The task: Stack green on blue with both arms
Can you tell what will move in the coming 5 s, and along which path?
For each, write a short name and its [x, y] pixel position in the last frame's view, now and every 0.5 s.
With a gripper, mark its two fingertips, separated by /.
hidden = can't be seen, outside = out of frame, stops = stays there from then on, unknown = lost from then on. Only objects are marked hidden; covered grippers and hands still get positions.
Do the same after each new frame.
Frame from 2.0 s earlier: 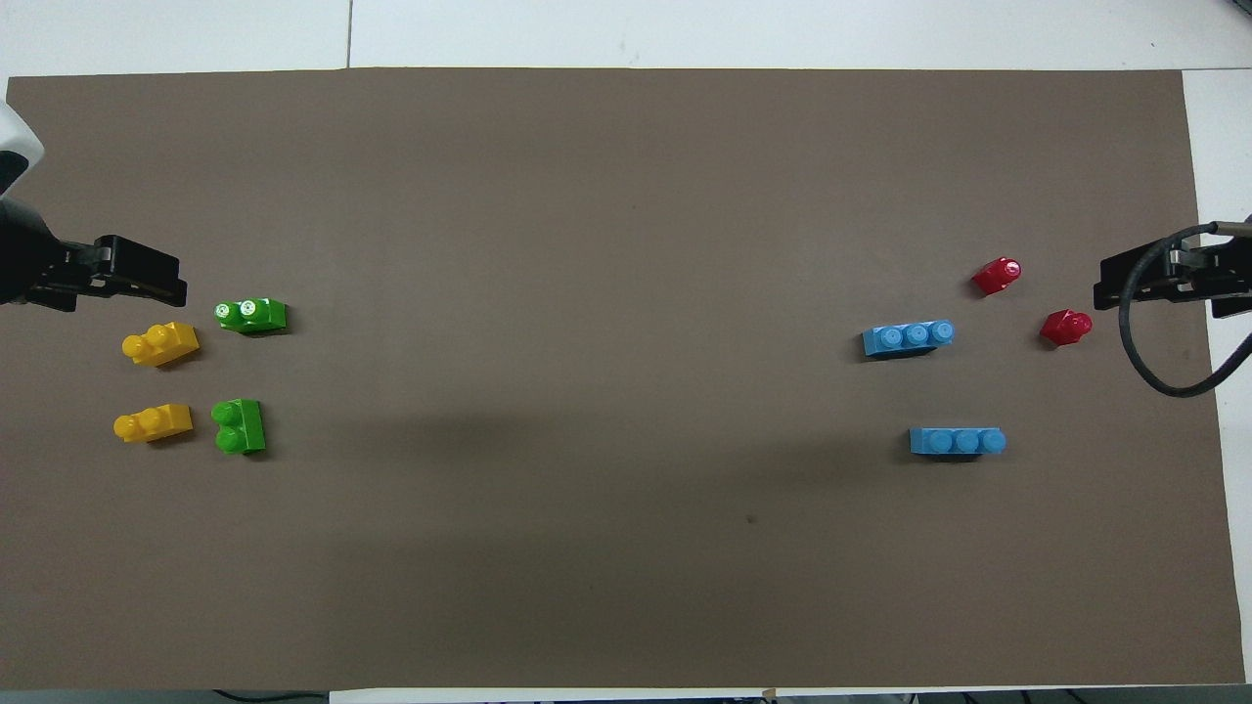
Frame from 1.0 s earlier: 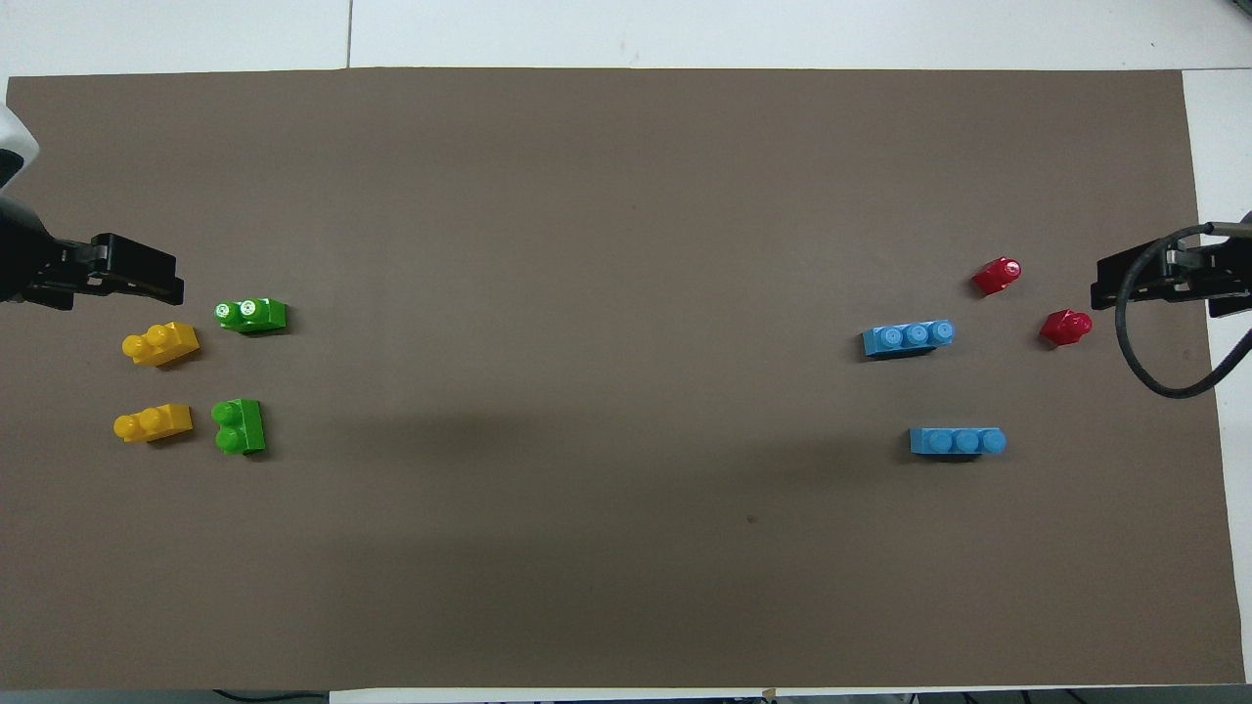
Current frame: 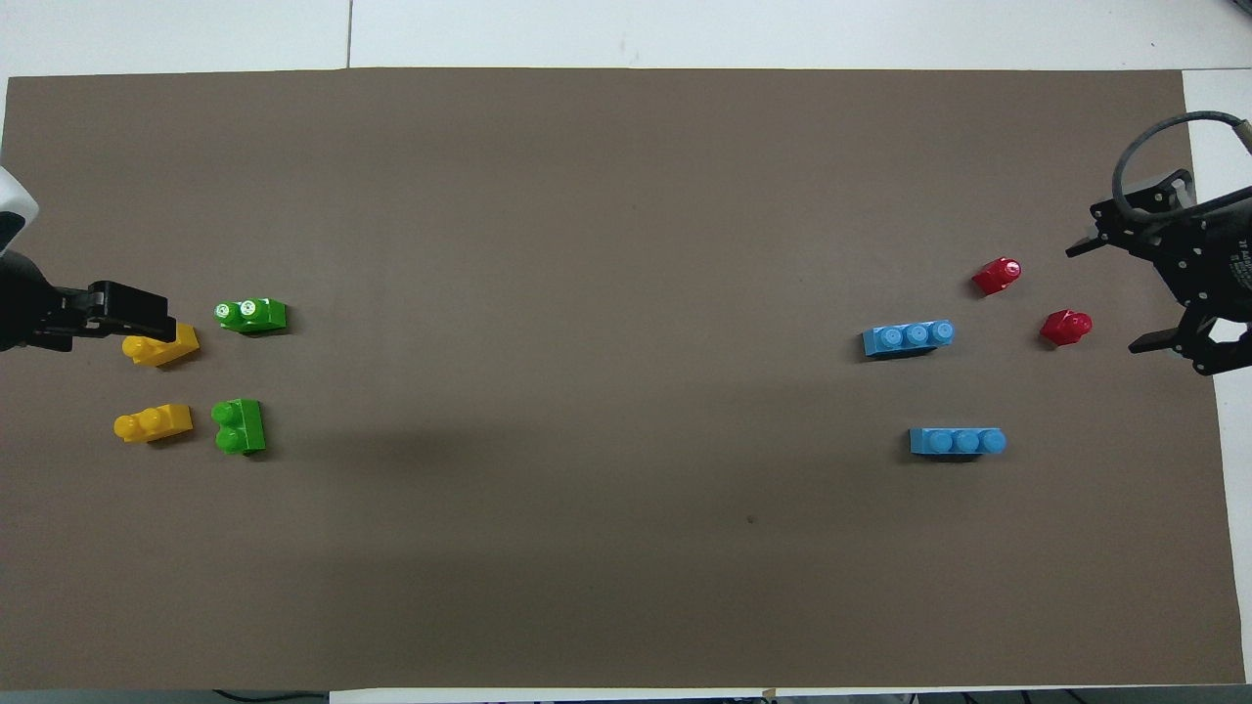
blue long brick: [908, 338] [908, 338] [908, 338] [908, 338] [908, 338] [908, 338] [908, 338] [908, 336] [909, 324] [816, 303] [695, 314]
robot's left gripper: [165, 327]/[68, 337] [175, 378]/[85, 388] [193, 408]/[109, 420] [223, 420]/[145, 431] [240, 423]/[166, 438] [248, 417]/[176, 433] [252, 414]/[182, 430] [259, 411]/[190, 427] [262, 411]/[193, 427] [262, 412]/[198, 426] [261, 414]/[204, 427]
robot's right gripper: [1140, 338]/[1079, 252] [1064, 335]/[1033, 252] [1005, 327]/[990, 250] [981, 336]/[969, 262] [968, 348]/[958, 277] [954, 361]/[942, 293] [942, 370]/[929, 304] [928, 366]/[918, 312] [918, 346]/[912, 321] [853, 306]/[849, 279] [693, 329]/[691, 302]

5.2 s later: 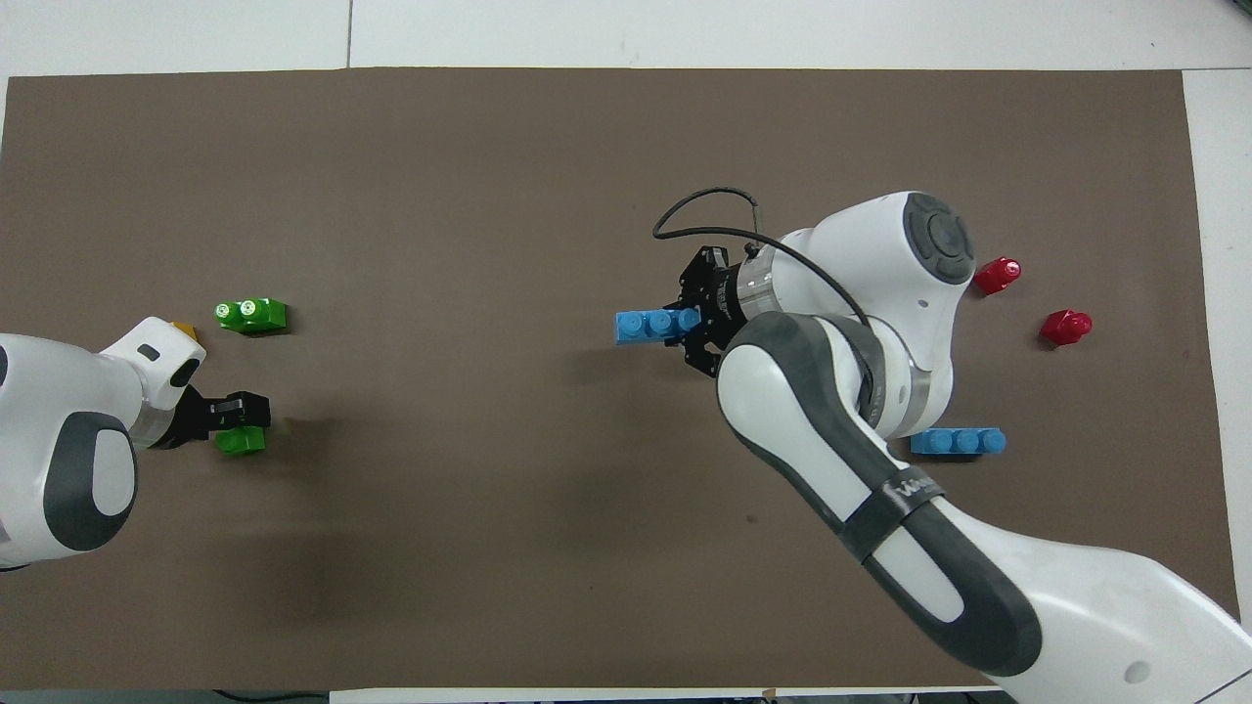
blue long brick: [657, 325] [644, 340] [630, 355] [620, 366] stops
green brick: [239, 426] [238, 413] [237, 399] [252, 384] [325, 364] [450, 335] [510, 318] hidden hidden hidden hidden
robot's left gripper: [261, 414]/[205, 427] [260, 420]/[214, 430] [248, 410]/[223, 418] [258, 359]/[234, 376] [342, 336]/[329, 361] [442, 313]/[444, 342] [532, 307]/[537, 334] [588, 325]/[593, 351] [605, 340]/[613, 365] stops
robot's right gripper: [657, 345]/[655, 317] [619, 376]/[618, 350] [628, 375]/[627, 350] stops

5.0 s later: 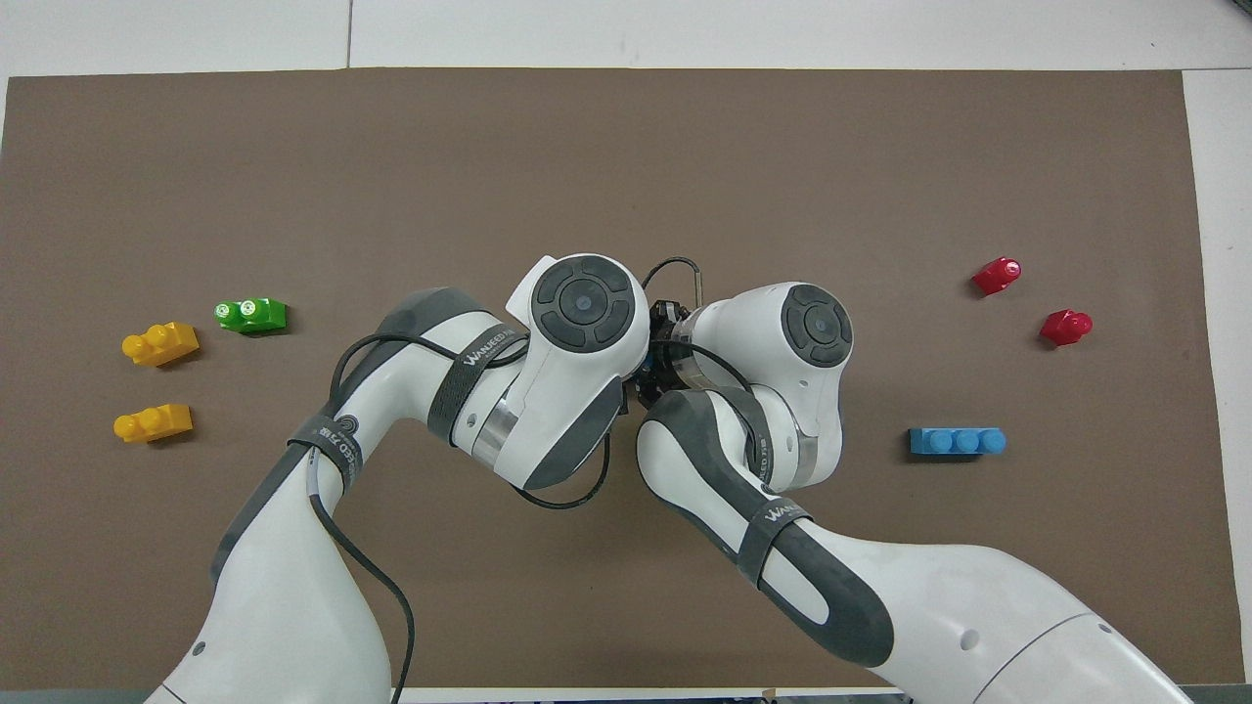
robot's left gripper: [606, 345]/[610, 370] [607, 346]/[608, 372] [607, 347]/[606, 374] [553, 301]/[554, 375] [458, 262]/[449, 346] [242, 262]/[199, 347] [189, 327]/[103, 384] [180, 348]/[88, 390] [188, 346]/[92, 368] [215, 346]/[119, 363] [205, 341]/[107, 356]
robot's right gripper: [633, 376]/[634, 351] [633, 376]/[634, 351] [637, 378]/[638, 350] [658, 378]/[662, 318] [691, 354]/[697, 293] [840, 312]/[820, 239] [1053, 263]/[971, 232] [1150, 295]/[1046, 277] [1184, 302]/[1079, 280] stops

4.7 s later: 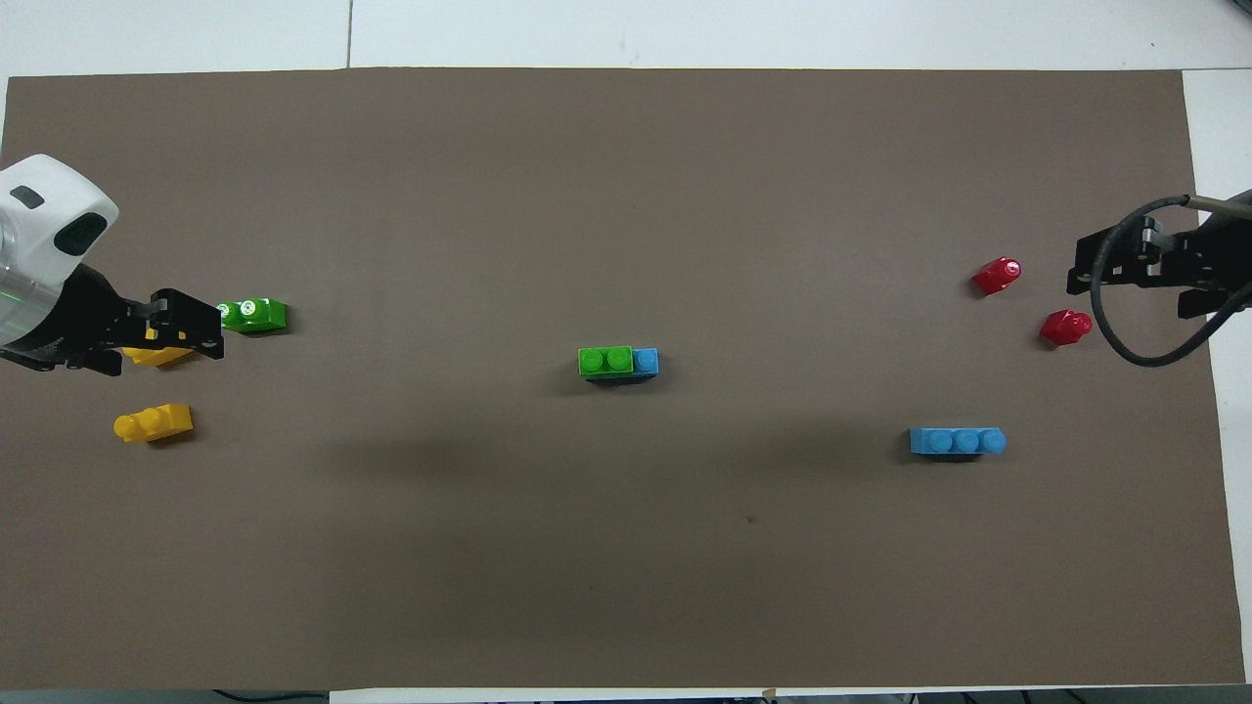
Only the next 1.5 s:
robot's left gripper: [212, 345]/[117, 362] [193, 337]/[93, 350] stops

